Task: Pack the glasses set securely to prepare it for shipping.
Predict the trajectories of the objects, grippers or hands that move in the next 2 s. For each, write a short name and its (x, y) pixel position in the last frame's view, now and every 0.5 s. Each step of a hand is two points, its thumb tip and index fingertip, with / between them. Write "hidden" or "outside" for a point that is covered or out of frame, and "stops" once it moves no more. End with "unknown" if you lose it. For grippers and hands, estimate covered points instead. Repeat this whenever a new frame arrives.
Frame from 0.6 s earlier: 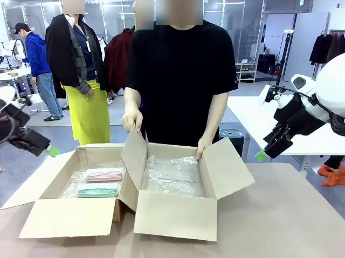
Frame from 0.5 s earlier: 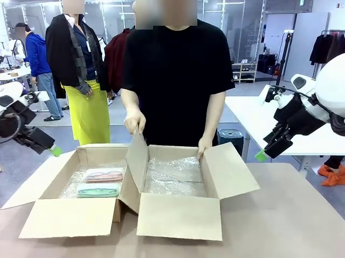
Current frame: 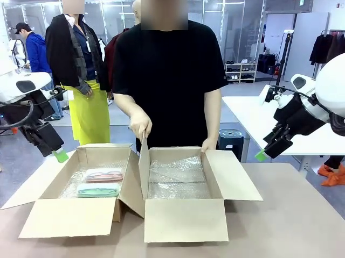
hand on the left: (146, 137)/(141, 140) (147, 138)/(142, 141) (142, 136)/(134, 137) (138, 136)/(129, 136) (135, 137)/(130, 140)
hand on the right: (202, 152)/(209, 156) (203, 152)/(209, 156) (204, 150)/(210, 156) (206, 145)/(212, 154) (213, 151)/(217, 155)

